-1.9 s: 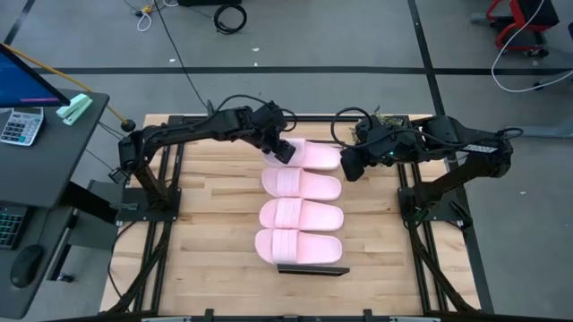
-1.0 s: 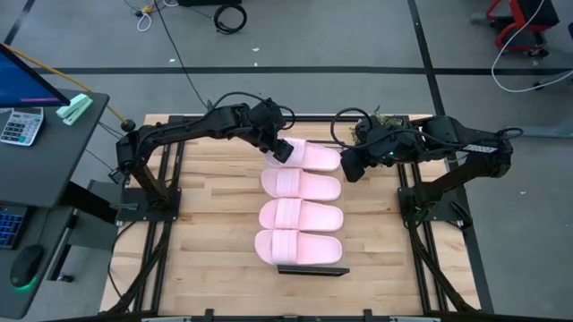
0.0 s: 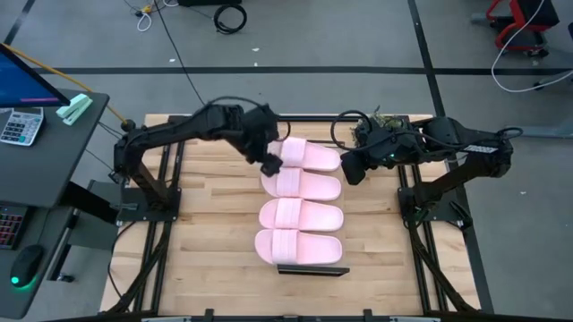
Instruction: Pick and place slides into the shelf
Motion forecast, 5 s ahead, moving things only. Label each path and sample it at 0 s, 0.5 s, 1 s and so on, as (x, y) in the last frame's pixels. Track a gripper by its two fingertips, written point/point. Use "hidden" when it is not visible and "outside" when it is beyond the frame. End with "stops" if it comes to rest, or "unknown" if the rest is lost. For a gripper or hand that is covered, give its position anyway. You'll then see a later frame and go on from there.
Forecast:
pink slide sandal: (302, 154) (302, 154) (302, 154) (304, 154) (307, 154) (310, 154) (310, 155) (311, 156) stops
black shoe shelf: (311, 204) (311, 204) (311, 204) (312, 204) (314, 205) (316, 206) (317, 207) (318, 208) stops
robot's left gripper: (269, 162)/(279, 171) (266, 180)/(277, 189) (273, 184)/(284, 188) (281, 183)/(291, 186) (289, 183)/(291, 183) (291, 179)/(292, 180) (293, 181)/(294, 182) (293, 185)/(294, 185) (292, 185)/(293, 185) (296, 188)/(297, 188) (296, 189)/(297, 189)

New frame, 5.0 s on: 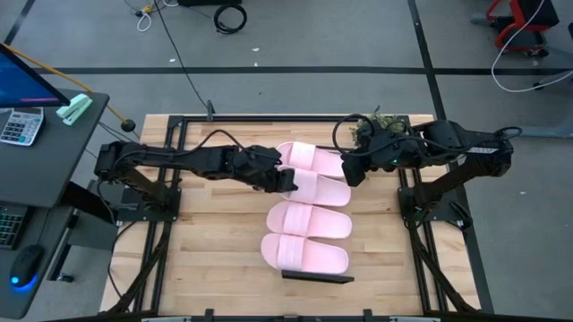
robot's right gripper: (341, 158)/(342, 157) (341, 158)/(342, 157) (341, 158)/(342, 157) (341, 158)/(342, 157) (337, 168)/(337, 168) stops

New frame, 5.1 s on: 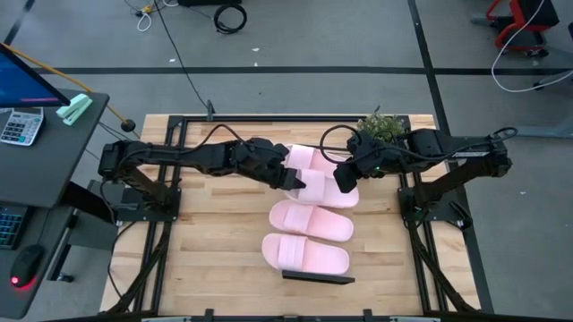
pink slide sandal: (321, 189) (316, 182) (311, 183) (310, 183) (307, 185) (306, 188) (307, 189) (309, 190) (317, 192) (328, 195) (332, 199)
robot's left gripper: (305, 186)/(305, 186) (301, 179)/(302, 179) (298, 179)/(298, 180) (296, 180)/(297, 180) (292, 186)/(292, 186) (293, 189)/(294, 189) (294, 192)/(294, 192) (294, 191)/(294, 191) (301, 189)/(301, 189) (311, 192)/(311, 192) (320, 191)/(320, 191)

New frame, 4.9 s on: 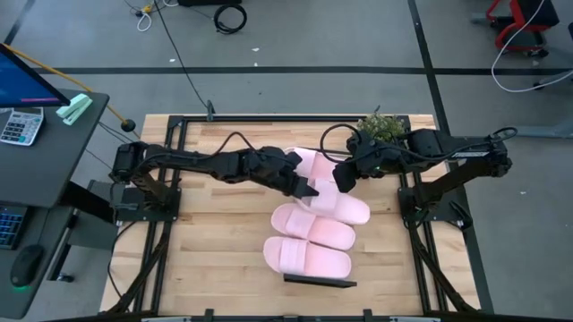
pink slide sandal: (318, 165) (319, 165) (319, 169) (319, 170) (319, 170) (315, 169) (313, 169) (313, 169) (312, 168) (326, 155) (350, 143)
pink slide sandal: (331, 200) (333, 195) (334, 199) (332, 199) (329, 199) (311, 191) (307, 191) (308, 192) (309, 191) (308, 184) (324, 186)
robot's left gripper: (318, 194)/(318, 194) (316, 193)/(317, 194) (314, 201)/(314, 201) (315, 203)/(315, 203) (314, 196)/(314, 196) (296, 189)/(297, 189) (292, 189)/(293, 189) (293, 189)/(293, 189) (293, 189)/(294, 189) (294, 182)/(295, 182) (309, 182)/(309, 182)
robot's right gripper: (335, 168)/(336, 168) (335, 168)/(336, 168) (335, 168)/(336, 168) (335, 168)/(336, 167) (335, 167)/(336, 167) (321, 164)/(322, 164) (309, 162)/(317, 162) (308, 160)/(316, 160) (299, 162)/(305, 162) (316, 148)/(317, 148) (342, 135)/(342, 135)

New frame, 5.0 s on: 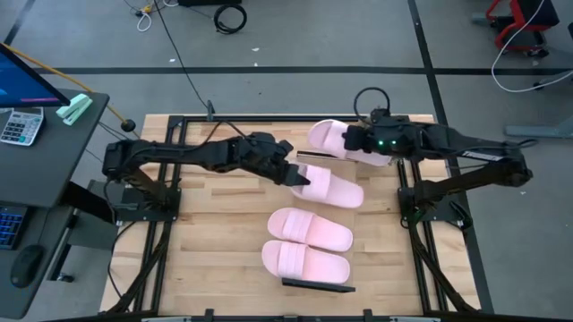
pink slide sandal: (350, 143) (353, 143) (349, 149) (338, 160) (336, 166) (336, 171) (333, 171) (330, 171) stops
pink slide sandal: (324, 186) (332, 191) (338, 198) (341, 201) (340, 203) (339, 204) (336, 203) stops
robot's left gripper: (309, 182)/(309, 182) (318, 187)/(319, 187) (323, 200)/(323, 200) (324, 201)/(324, 201) (324, 201)/(324, 201) (322, 199)/(324, 200) (316, 197)/(319, 199) (315, 196)/(319, 198) (313, 185)/(318, 188) (312, 171)/(317, 174) (284, 153)/(290, 156)
robot's right gripper: (342, 135)/(342, 135) (346, 135)/(346, 135) (342, 141)/(342, 141) (326, 158)/(326, 158) (320, 167)/(321, 167) (320, 174)/(325, 174) (317, 174)/(324, 174) (314, 179)/(322, 179) (315, 185)/(324, 185) (319, 184)/(327, 183) (347, 170)/(356, 170)

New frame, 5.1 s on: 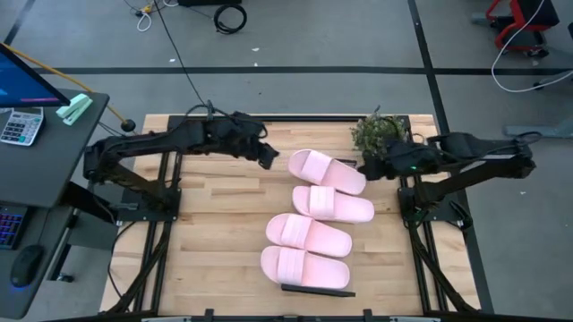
robot's left gripper: (275, 150)/(281, 154) (255, 153)/(258, 155) (253, 152)/(253, 152) (255, 147)/(255, 147) (263, 139)/(263, 139) stops
robot's right gripper: (356, 170)/(365, 169) (386, 176)/(395, 174) (385, 183)/(394, 184) (368, 188)/(375, 191) (367, 176)/(372, 180) (358, 181)/(363, 185) (353, 179)/(355, 180) (355, 179)/(355, 179) (362, 184)/(362, 184) (365, 176)/(371, 178) (345, 174)/(354, 180)

